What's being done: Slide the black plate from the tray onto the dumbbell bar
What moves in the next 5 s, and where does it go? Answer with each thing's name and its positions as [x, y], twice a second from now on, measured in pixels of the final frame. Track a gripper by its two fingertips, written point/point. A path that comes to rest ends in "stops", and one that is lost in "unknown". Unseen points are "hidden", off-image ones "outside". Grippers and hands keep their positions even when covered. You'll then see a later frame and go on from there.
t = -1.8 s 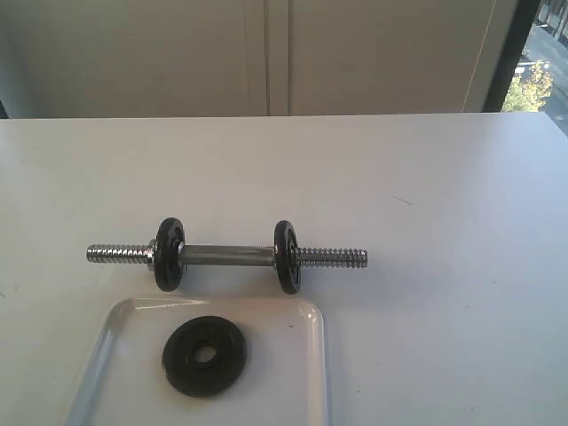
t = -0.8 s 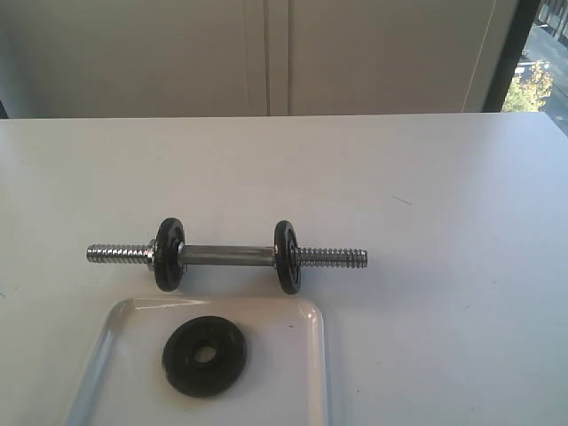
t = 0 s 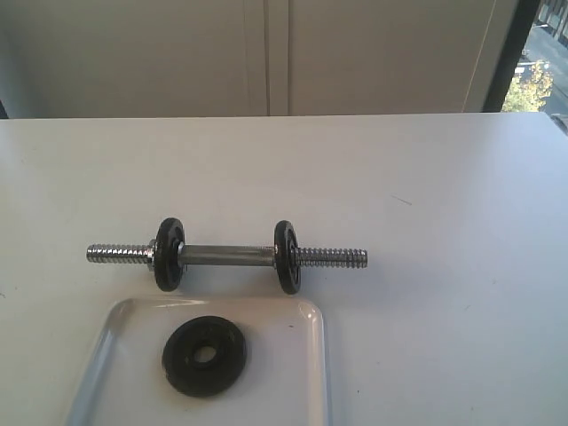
robot's left gripper: outside outside outside outside outside [148, 211]/[150, 213] [232, 250]/[232, 253] [239, 235]/[240, 278] [243, 238]/[245, 280] [243, 238]/[245, 280] [243, 243]/[245, 285]

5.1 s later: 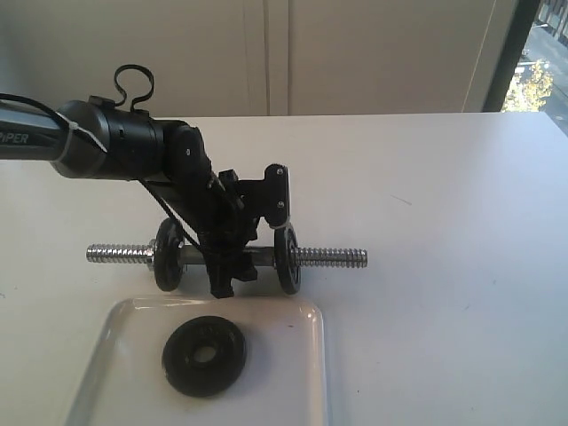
chrome dumbbell bar: [227, 256] [227, 253] [220, 250] [207, 245] [198, 248] stops
robot's left gripper: [244, 242]/[246, 284] [244, 254]/[245, 277] [239, 252]/[240, 275] [223, 242]/[226, 264] [216, 246]/[218, 268] stops
robot's right gripper: outside outside outside outside outside outside outside [296, 298]/[296, 298] [167, 363]/[193, 348] [139, 396]/[230, 349] [157, 383]/[242, 340]

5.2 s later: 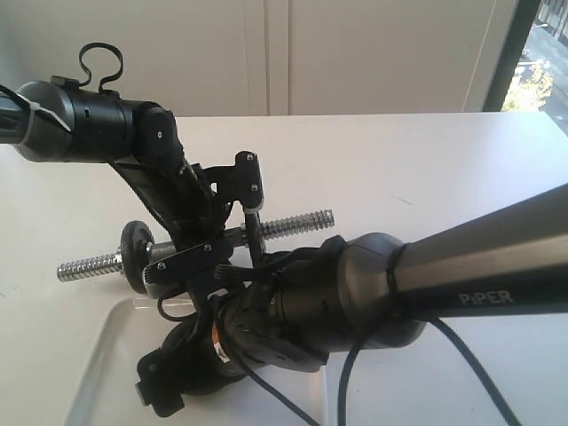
black weight plate: [201, 356] [197, 355] [198, 355] [206, 354] [234, 363] [279, 359] [346, 236] [375, 185] [363, 190] [359, 198] [359, 205]
chrome dumbbell bar: [196, 246] [196, 246] [199, 241] [201, 239] [201, 238] [202, 237] [201, 240] [207, 244] [216, 247] stops
robot's left gripper: [215, 243]/[218, 265] [215, 243]/[219, 265] [217, 240]/[220, 262] [220, 234]/[225, 256] [221, 232]/[226, 253] [221, 231]/[226, 252] [220, 233]/[225, 255] [224, 243]/[228, 265] [235, 245]/[239, 267] stops
robot's right gripper: [157, 384]/[240, 338] [157, 388]/[235, 334] [166, 390]/[241, 333] [175, 389]/[244, 337] [199, 391]/[271, 342] [233, 392]/[304, 333] [321, 242]/[394, 217] [340, 177]/[390, 195] [352, 172]/[387, 200] [346, 179]/[369, 216] [346, 187]/[367, 225]

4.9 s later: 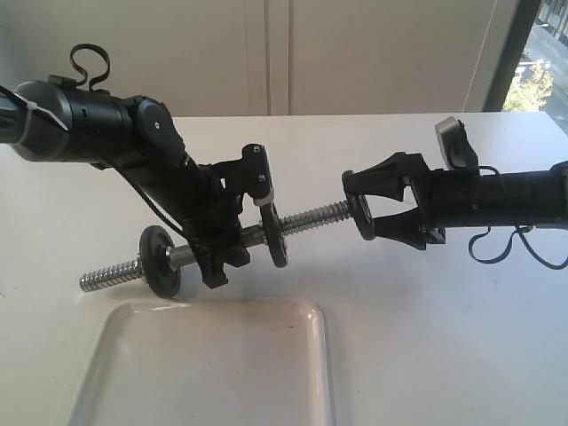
black weight plate: [359, 205] [358, 202] [358, 198] [354, 192] [359, 200] [365, 201] [362, 209] [354, 211] [351, 209] [340, 203] [320, 211]
chrome dumbbell bar: [217, 247] [217, 245] [217, 241] [220, 242] [217, 244] [217, 244] [218, 244] [219, 244] [221, 242] [221, 239] [228, 238]
robot's left gripper: [237, 243]/[241, 264] [238, 240]/[242, 262] [238, 238]/[243, 259] [239, 238]/[244, 259] [239, 240]/[244, 261] [239, 240]/[244, 261] [240, 239]/[245, 260] [240, 241]/[245, 262] [244, 237]/[250, 258] [242, 234]/[248, 254] [239, 232]/[244, 252]
robot's right gripper: [346, 187]/[367, 225] [347, 176]/[368, 214] [343, 180]/[366, 218] [340, 173]/[363, 210] [347, 180]/[370, 216] [354, 181]/[377, 217] [352, 187]/[374, 224] [341, 195]/[362, 234] [341, 188]/[362, 227] [327, 182]/[348, 222] [317, 179]/[340, 222]

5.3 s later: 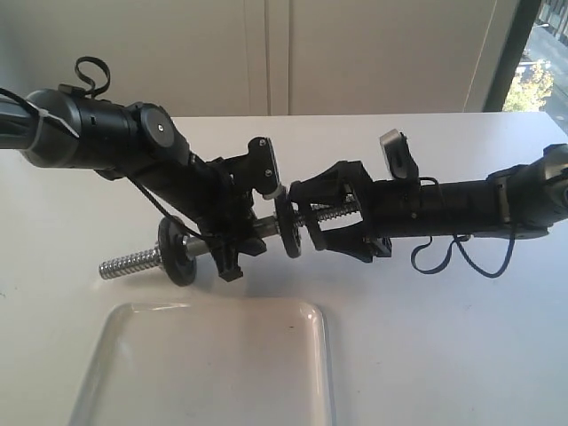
black weight plate: [308, 216] [304, 217] [300, 219] [301, 232] [296, 235] [292, 238] [288, 244] [287, 250] [290, 252] [290, 250] [293, 257]
chrome dumbbell bar: [233, 237] [234, 238] [232, 238] [231, 243] [224, 246] [217, 249] [213, 254] [211, 258] [212, 259] stops
robot's left gripper: [251, 232]/[256, 253] [255, 233]/[260, 254] [253, 234]/[258, 255] [252, 241]/[256, 262] [241, 249]/[245, 270] [240, 249]/[245, 269] [234, 255]/[237, 276] [235, 260]/[238, 280] [236, 261]/[239, 282] [245, 241]/[252, 270] [244, 218]/[252, 248]
robot's right gripper: [292, 193]/[316, 235] [284, 196]/[309, 238] [278, 195]/[305, 239] [315, 173]/[334, 222] [369, 164]/[384, 213] [386, 158]/[386, 159] [416, 73]/[416, 73] [425, 72]/[425, 72] [425, 76]/[425, 76] [425, 77]/[425, 77] [424, 84]/[424, 84]

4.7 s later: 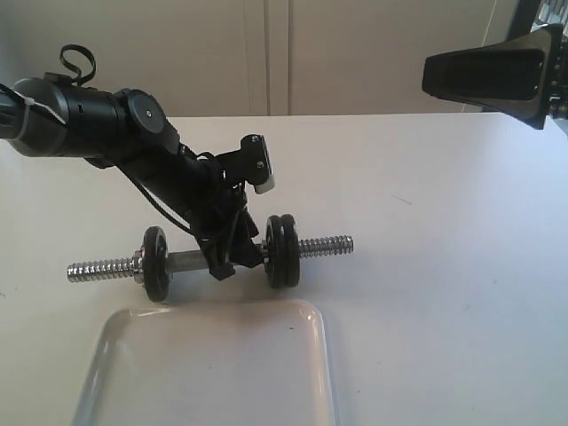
black weight plate: [290, 250] [295, 262] stops
robot's left gripper: [245, 238]/[252, 268] [224, 206]/[234, 233] [138, 144]/[140, 147] outside outside outside outside outside outside outside outside
robot's right gripper: [425, 77]/[425, 77] [424, 86]/[424, 86] [431, 93]/[431, 93] [468, 102]/[468, 102] outside outside outside outside stops

